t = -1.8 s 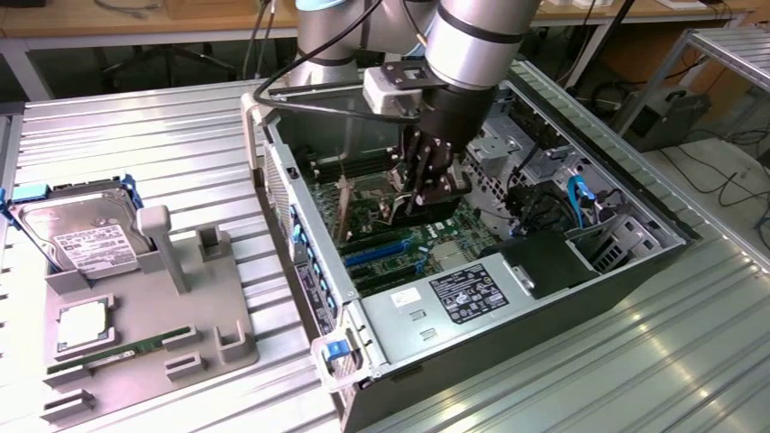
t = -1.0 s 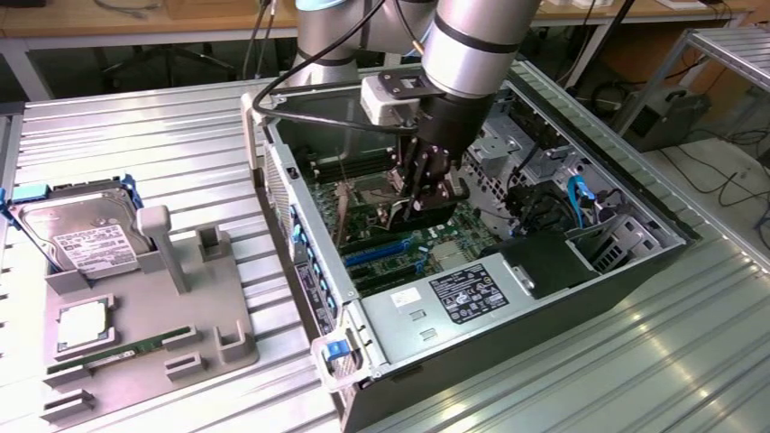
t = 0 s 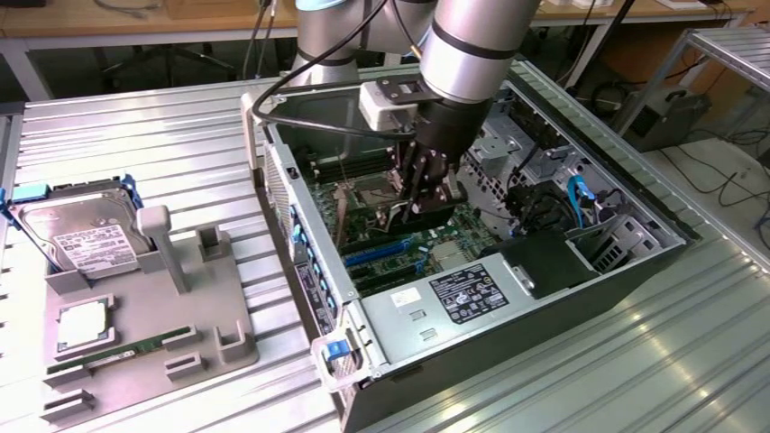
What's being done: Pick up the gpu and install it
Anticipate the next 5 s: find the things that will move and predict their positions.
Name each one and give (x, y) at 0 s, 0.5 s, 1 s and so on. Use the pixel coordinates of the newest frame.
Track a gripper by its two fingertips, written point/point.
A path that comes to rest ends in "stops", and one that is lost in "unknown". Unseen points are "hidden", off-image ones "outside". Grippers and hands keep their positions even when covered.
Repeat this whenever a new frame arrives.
graphics card: (398, 213) (397, 214) (395, 215) (391, 216) (387, 219) (383, 225) (380, 233) stops
gripper: (406, 208)/(412, 218) (406, 209)/(411, 218) (404, 208)/(410, 218) (401, 211)/(407, 220) (397, 214)/(402, 223) (393, 217)/(398, 227) (388, 226)/(393, 236) (380, 232)/(385, 242) stops

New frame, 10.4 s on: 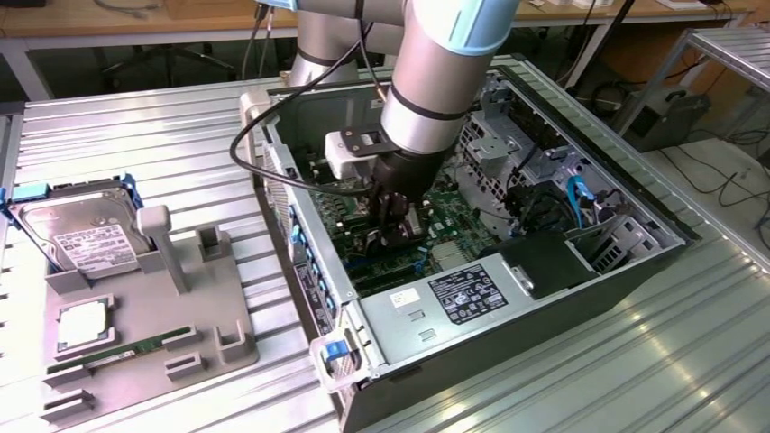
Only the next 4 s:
gripper: (374, 231)/(382, 247) (376, 220)/(385, 238) (378, 220)/(381, 225) (375, 225)/(375, 225) (373, 230)/(373, 231) (372, 232)/(373, 232) (374, 223)/(374, 223) stops

